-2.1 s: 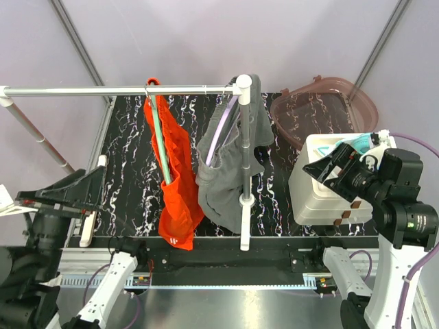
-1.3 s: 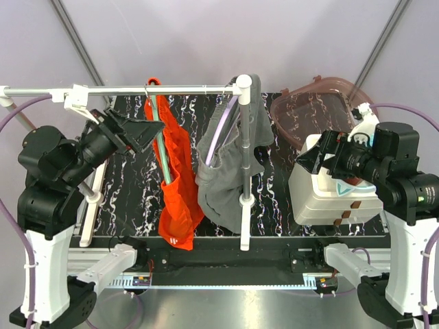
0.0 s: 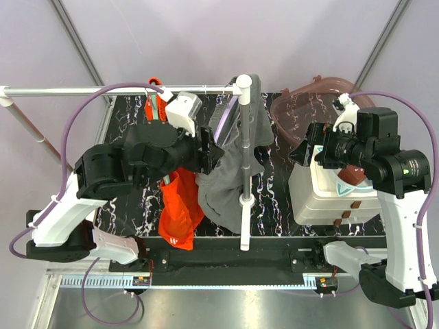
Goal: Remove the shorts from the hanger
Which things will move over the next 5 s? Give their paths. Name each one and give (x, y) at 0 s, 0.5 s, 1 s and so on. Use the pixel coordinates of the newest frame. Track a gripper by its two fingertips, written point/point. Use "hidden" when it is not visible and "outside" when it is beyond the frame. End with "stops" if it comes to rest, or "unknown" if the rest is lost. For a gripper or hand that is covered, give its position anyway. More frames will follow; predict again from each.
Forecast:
gray shorts: (232, 158) (230, 158) (229, 157) (228, 153) (221, 156) (219, 165) (218, 170) (217, 174) (214, 177) stops
purple hanger: (225, 120) (224, 120) (220, 117) (218, 108) (218, 104) (220, 115) (220, 123) (218, 127) (215, 131) stops
robot's left gripper: (204, 144)/(222, 151) (209, 154)/(216, 157) (210, 153)/(211, 154) (209, 136)/(210, 136) (212, 130)/(213, 130) (216, 142)/(218, 142) (215, 144)/(216, 144) (209, 157)/(211, 157) (209, 161)/(210, 161) (212, 162)/(213, 162) (204, 164)/(205, 164)
robot's right gripper: (290, 156)/(314, 157) (285, 153)/(307, 157) (284, 152)/(305, 158) (282, 141)/(301, 149) (280, 134)/(297, 144) (274, 113)/(290, 127) (262, 95)/(277, 109) (244, 108)/(257, 113) (233, 115)/(245, 118) (241, 115)/(241, 115) (247, 118)/(247, 118)

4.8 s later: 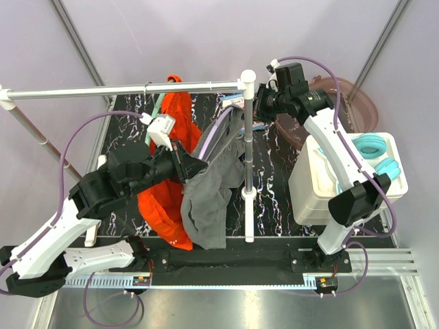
purple hanger: (217, 133) (217, 132) (218, 131) (221, 132) (223, 133) (223, 134) (227, 145) (226, 145) (222, 141) (219, 138) (226, 132)
green hanger: (156, 128) (156, 128) (156, 128) (157, 128) (157, 129) (157, 129) (157, 129) (158, 128) (155, 127) (144, 127) (148, 124)
robot's left gripper: (206, 164)/(207, 164) (206, 166)/(207, 166) (207, 165)/(208, 165) (210, 165)/(211, 165) (212, 164)/(213, 164) (215, 163)/(216, 163) (216, 152)/(225, 154) (228, 150)/(228, 150) (223, 149)/(223, 149) (220, 144)/(220, 143) (226, 136)/(227, 136)
robot's right gripper: (245, 118)/(245, 118) (248, 113)/(248, 113) (249, 111)/(249, 111) (252, 98)/(267, 110) (242, 97)/(252, 113) (233, 106)/(233, 107) (232, 114)/(232, 114) (233, 112)/(233, 112) (245, 115)/(258, 132) (255, 131)/(270, 143) (240, 173)/(252, 182)

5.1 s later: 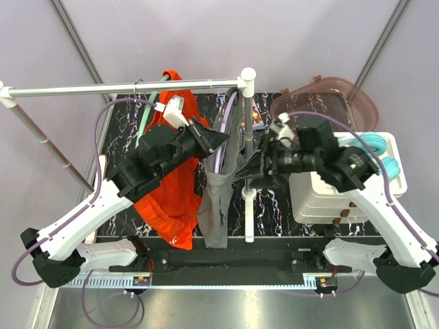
gray shorts: (219, 174) (219, 174) (219, 174) (221, 172) (220, 177) (219, 183) (219, 184) (220, 185) (222, 183) (223, 186) (224, 197)
robot's left gripper: (227, 135)/(227, 135) (228, 135)/(229, 135) (227, 136)/(227, 136) (222, 142)/(223, 142) (219, 151)/(219, 151) (220, 151)/(220, 151) (224, 149)/(224, 149) (228, 150)/(228, 150) (221, 144)/(221, 144) (224, 138)/(224, 138) (230, 138)/(230, 137)
robot's right gripper: (237, 175)/(249, 184) (225, 169)/(236, 179) (224, 175)/(225, 176) (221, 157)/(221, 157) (240, 155)/(251, 160) (281, 125)/(298, 134) (251, 99)/(265, 105) (253, 114)/(255, 115) (257, 111)/(257, 111) (253, 113)/(267, 119) (247, 114)/(258, 126)

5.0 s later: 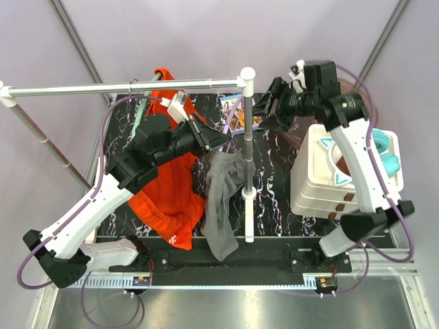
gray shorts: (224, 197) (224, 197) (224, 197) (220, 205) (215, 210) stops
purple hanger: (233, 125) (233, 126) (230, 129) (234, 116) (235, 100) (242, 101) (242, 109) (241, 121) (216, 144) (228, 141) (230, 141)
orange shorts: (169, 169) (169, 169) (168, 169) (165, 170) (163, 171) (162, 171) (161, 171) (161, 170) (162, 169) (161, 166) (160, 162)
green hanger: (143, 121) (143, 121) (142, 121) (140, 124) (139, 128) (139, 133) (138, 132) (137, 130) (137, 131) (135, 129) (136, 128)
robot's left gripper: (230, 138)/(230, 137) (231, 139)/(231, 138) (230, 138)/(230, 138) (218, 147)/(225, 144) (205, 143)/(217, 142) (196, 146)/(207, 147) (195, 149)/(206, 149) (193, 149)/(205, 151) (187, 161)/(201, 166) (194, 188)/(209, 199) (190, 205)/(210, 215)
robot's right gripper: (248, 113)/(259, 124) (234, 103)/(240, 120) (228, 111)/(228, 111) (245, 80)/(245, 80) (245, 59)/(245, 59) (245, 63)/(245, 63) (237, 68)/(237, 68) (233, 84)/(233, 84) (233, 84)/(247, 104) (263, 87)/(279, 104) (271, 87)/(288, 102)

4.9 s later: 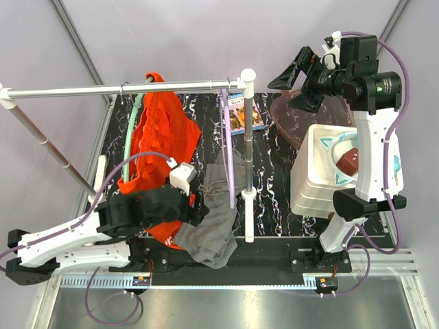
gray shorts: (213, 211) (213, 211) (219, 206) (228, 198) (236, 182) (237, 166) (237, 153) (241, 146) (271, 126) (289, 106) (317, 80)
purple hanger: (227, 143) (239, 134) (240, 133) (235, 137) (235, 141) (228, 142) (221, 141) (223, 142) (227, 142) (223, 142) (217, 141)
orange shorts: (160, 162) (160, 161) (159, 165) (157, 170) (156, 173) (154, 173) (154, 173) (154, 173) (153, 173) (147, 175) (146, 174)
green hanger: (135, 127) (137, 129) (136, 129) (132, 129) (131, 128) (128, 127) (125, 126) (124, 126) (123, 127) (114, 129) (110, 131)
robot's left gripper: (190, 201)/(208, 209) (201, 210)/(222, 223) (211, 224)/(217, 227) (221, 207)/(221, 207) (226, 166)/(226, 166) (230, 139)/(230, 139) (234, 123)/(234, 123) (240, 121)/(240, 120) (231, 133)/(236, 122) (216, 153)/(222, 147) (196, 167)/(205, 167)
robot's right gripper: (270, 86)/(288, 102) (275, 81)/(294, 95) (278, 88)/(298, 101) (277, 84)/(297, 96) (266, 87)/(286, 98) (248, 100)/(267, 108) (239, 121)/(258, 127) (244, 131)/(244, 131) (279, 101)/(279, 101) (304, 78)/(304, 78) (329, 42)/(329, 42)

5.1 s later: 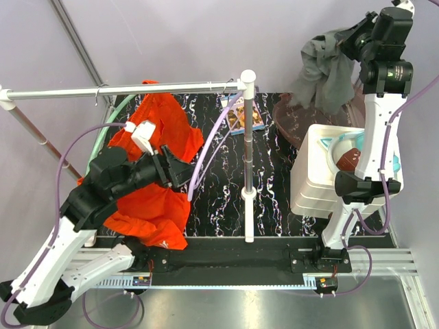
gray shorts: (324, 74) (308, 105) (304, 116) stops
purple hanger: (216, 140) (223, 143) (224, 145) (233, 145) (235, 141) (239, 138) (239, 135) (243, 132) (238, 133) (243, 132) (242, 135)
orange shorts: (147, 174) (146, 172) (145, 171) (146, 170) (152, 165) (162, 167) (172, 175) (182, 186) (190, 185) (193, 180) (194, 180)
green hanger: (110, 131) (112, 132) (112, 132) (111, 131) (114, 128) (131, 129) (145, 137) (166, 155) (185, 146) (203, 134) (206, 133)
robot's left gripper: (190, 168)/(200, 169) (140, 156)/(154, 165) (91, 146)/(113, 142) (103, 156)/(119, 152) (123, 155)/(125, 155) (133, 139)/(135, 138) (149, 163)/(151, 162) (172, 179)/(173, 179) (193, 156)/(194, 155) (211, 145)/(212, 144) (213, 145)/(213, 144)
robot's right gripper: (339, 36)/(339, 36) (324, 47)/(335, 58) (316, 55)/(334, 68) (271, 90)/(290, 99) (277, 106)/(296, 114) (277, 102)/(297, 110) (275, 104)/(295, 111) (261, 90)/(282, 99) (252, 91)/(271, 100) (243, 101)/(261, 109) (232, 109)/(245, 115)

